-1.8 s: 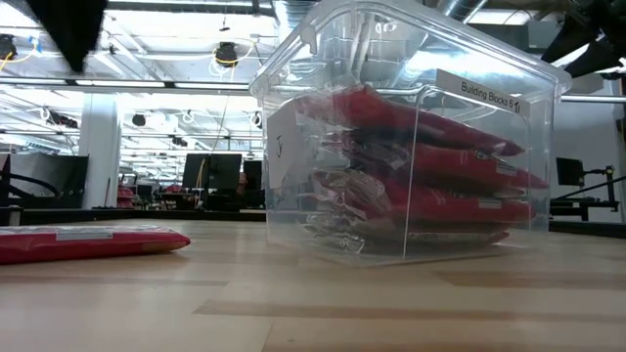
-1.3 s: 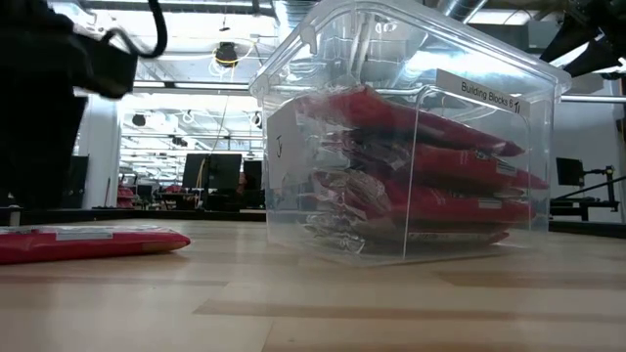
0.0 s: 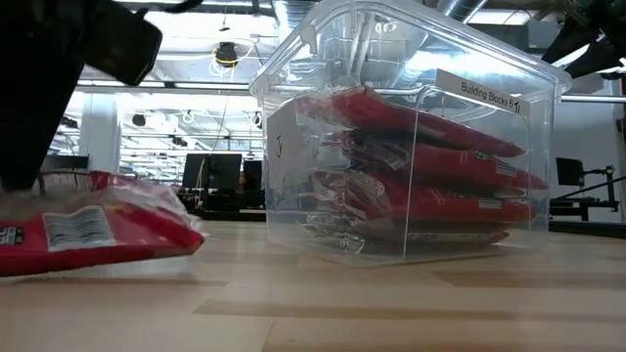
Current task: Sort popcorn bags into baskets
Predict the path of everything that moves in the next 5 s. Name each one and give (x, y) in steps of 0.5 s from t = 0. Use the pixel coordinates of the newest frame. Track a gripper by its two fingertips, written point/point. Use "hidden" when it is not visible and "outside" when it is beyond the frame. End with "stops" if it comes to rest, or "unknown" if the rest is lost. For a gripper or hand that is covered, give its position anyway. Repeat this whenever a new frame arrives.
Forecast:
red popcorn bag: (86, 230) (88, 246) (88, 246) (88, 246) (91, 246) (93, 246) (93, 142) (210, 2) (328, 6) (397, 47) (413, 71)
robot's left gripper: outside/(0, 197) (107, 59)/(107, 59) (96, 133)/(88, 114) (43, 256)/(50, 253) (16, 272)/(17, 275) (9, 267)/(9, 267) (39, 148)/(39, 148) outside outside (372, 67)/(372, 67) (396, 71)/(402, 64)

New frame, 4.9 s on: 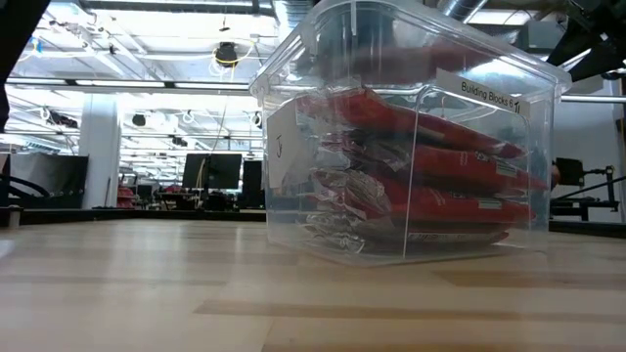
red popcorn bag: (411, 65) (421, 98) (424, 111) stops
robot's left gripper: (393, 73)/(395, 70) (396, 66)/(418, 30) outside outside outside (172, 92)/(164, 66) (173, 119)/(165, 99) stops
robot's right gripper: (553, 69)/(572, 84) (553, 69)/(572, 83) (540, 50)/(555, 70) outside/(554, 24) outside/(536, 7) (528, 8)/(507, 51) (494, 82)/(493, 117) stops

